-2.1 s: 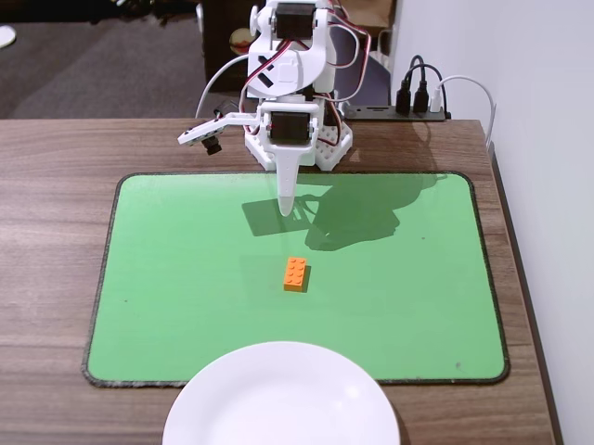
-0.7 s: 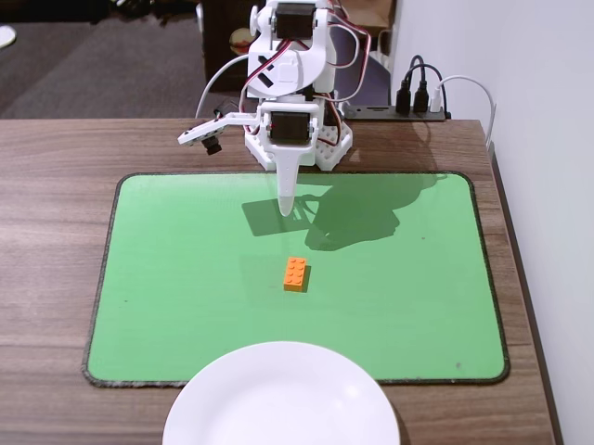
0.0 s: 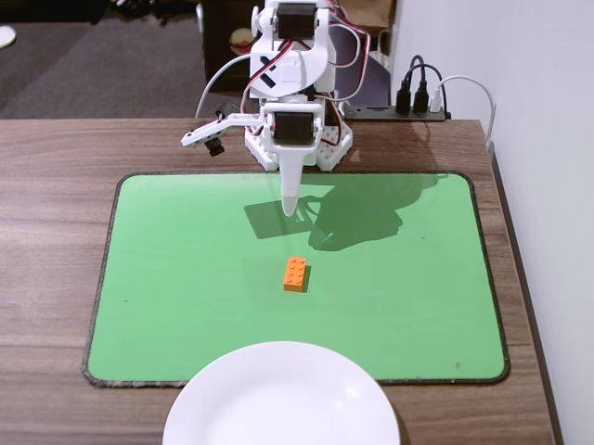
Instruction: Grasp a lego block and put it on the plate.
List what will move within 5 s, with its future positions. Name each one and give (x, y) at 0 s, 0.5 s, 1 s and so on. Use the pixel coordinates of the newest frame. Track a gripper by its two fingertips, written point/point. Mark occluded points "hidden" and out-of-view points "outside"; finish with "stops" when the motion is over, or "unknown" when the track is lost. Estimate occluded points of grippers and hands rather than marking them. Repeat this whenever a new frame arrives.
gripper: (289, 213)/(289, 213) (291, 213)/(291, 213) (285, 214)/(285, 214) (259, 218)/(260, 218) (272, 225)/(272, 225) (280, 228)/(280, 228) (276, 235)/(312, 236) (269, 247)/(324, 253) (272, 263)/(328, 269) (285, 273)/(336, 277) (285, 272)/(309, 274)

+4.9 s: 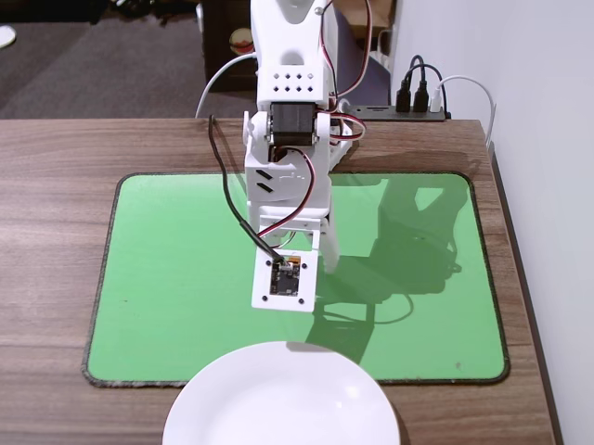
orange lego block: (295, 274) (290, 274) (286, 255) (271, 275) (268, 337) (284, 387) (286, 406) stops
gripper: (286, 272)/(318, 275) (284, 271)/(295, 273) (282, 253)/(294, 254) (258, 267)/(272, 268) (266, 340)/(280, 341) (280, 380)/(293, 382) (278, 381)/(311, 386) (275, 350)/(306, 354) (292, 282)/(292, 282) (301, 252)/(301, 252) (292, 241)/(292, 241)

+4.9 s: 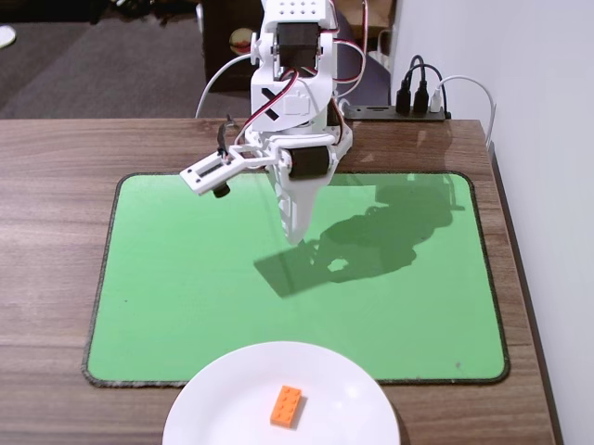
gripper: (293, 243)/(294, 243) (286, 229)/(286, 229) (287, 214)/(287, 214) stops

